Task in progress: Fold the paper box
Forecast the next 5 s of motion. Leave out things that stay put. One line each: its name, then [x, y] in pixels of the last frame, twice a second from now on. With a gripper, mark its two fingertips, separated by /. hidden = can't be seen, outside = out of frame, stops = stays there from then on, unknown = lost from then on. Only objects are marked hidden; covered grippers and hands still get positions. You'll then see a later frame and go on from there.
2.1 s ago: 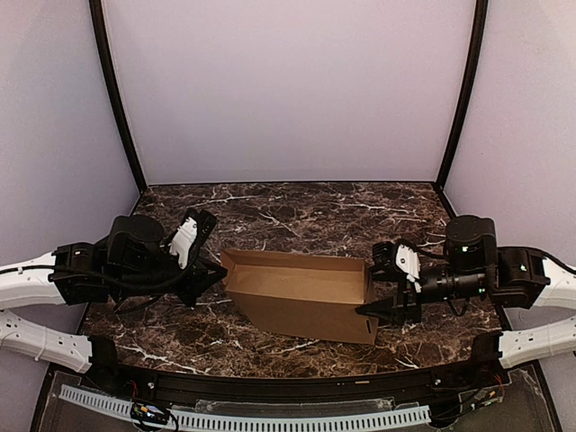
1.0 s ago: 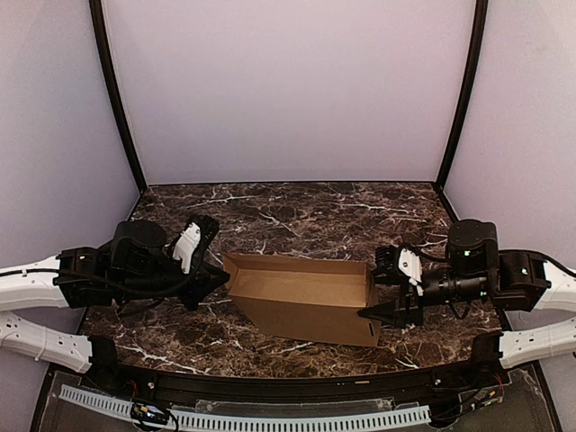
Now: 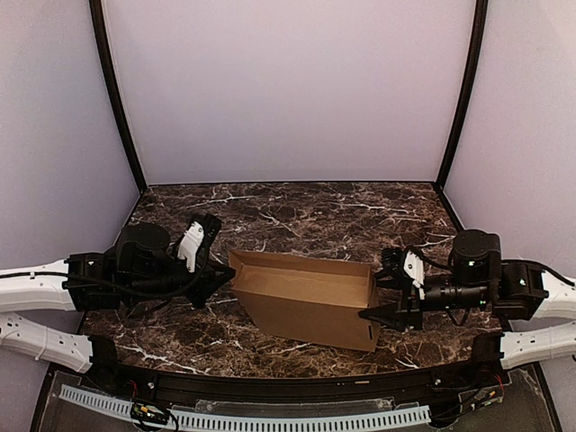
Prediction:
brown cardboard box: [305, 300] [304, 301] [302, 306] [299, 308] [309, 310] [312, 311] [312, 311] [311, 311] [311, 311] [304, 309] [295, 310]
robot's left gripper: [235, 275]/[235, 276] [235, 275]/[235, 276] [231, 283]/[231, 284] [227, 285]/[228, 285] [240, 286]/[240, 286] [245, 283]/[245, 284] [245, 283]/[245, 283] [244, 283]/[245, 283] [241, 282]/[244, 285] [226, 290]/[240, 302] [222, 279]/[236, 292]
robot's right gripper: [359, 314]/[363, 285] [358, 314]/[363, 286] [357, 316]/[362, 288] [352, 319]/[358, 291] [352, 322]/[369, 283] [361, 301]/[375, 259] [329, 266]/[336, 253] [317, 277]/[323, 268] [312, 286]/[314, 282] [304, 288]/[306, 285] [292, 299]/[294, 297]

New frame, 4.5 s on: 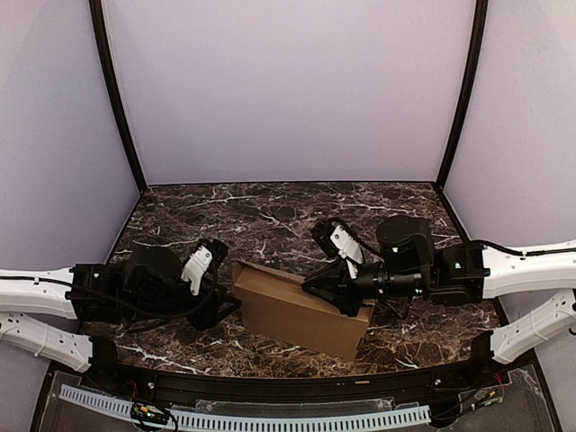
brown cardboard box: [304, 309] [295, 310] [286, 311] [288, 311] [288, 311] [292, 311] [295, 311] [293, 311] [289, 311] [287, 311] [285, 312]
robot's left gripper: [226, 290]/[240, 302] [222, 279]/[236, 292] [230, 245]/[237, 251] [239, 283]/[239, 283] [239, 286]/[239, 286] [243, 285]/[243, 285] [244, 285]/[244, 285] [243, 285]/[243, 285] [232, 266]/[238, 271] [233, 274]/[233, 274] [227, 270]/[228, 270]
robot's right gripper: [304, 288]/[306, 285] [292, 299]/[294, 297] [287, 305]/[288, 303] [287, 306]/[288, 305] [289, 322]/[301, 299] [335, 307]/[336, 307] [345, 306]/[345, 305] [342, 307]/[343, 307] [337, 306]/[337, 306] stops

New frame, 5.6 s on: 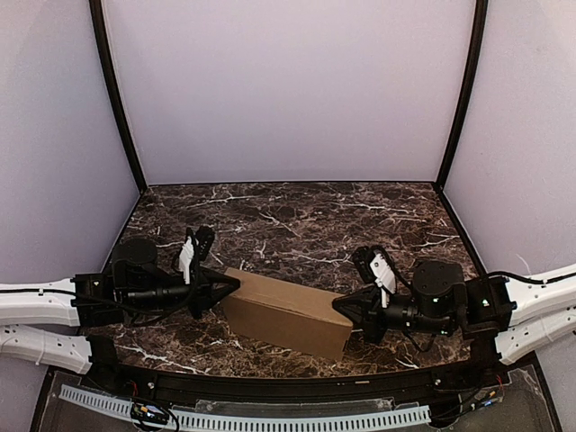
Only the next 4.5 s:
brown cardboard box: [286, 313] [288, 313] [291, 311] [294, 308] [297, 306] [307, 303] [307, 304] [304, 311] [305, 316] [305, 318]
robot's left gripper: [239, 286]/[239, 286] [228, 281]/[228, 281] [237, 324]/[237, 324] [238, 361]/[238, 361] [247, 335]/[247, 335] [275, 313]/[275, 313] [299, 291]/[299, 291] [262, 295]/[262, 295] [238, 251]/[250, 252] [206, 203]/[237, 210]
robot's right gripper: [334, 308]/[334, 308] [336, 304]/[336, 304] [349, 259]/[349, 259] [353, 249]/[353, 249] [344, 263]/[344, 263] [326, 276]/[326, 276] [305, 287]/[305, 287] [307, 278]/[307, 278] [318, 260]/[334, 245] [347, 240]/[381, 223]

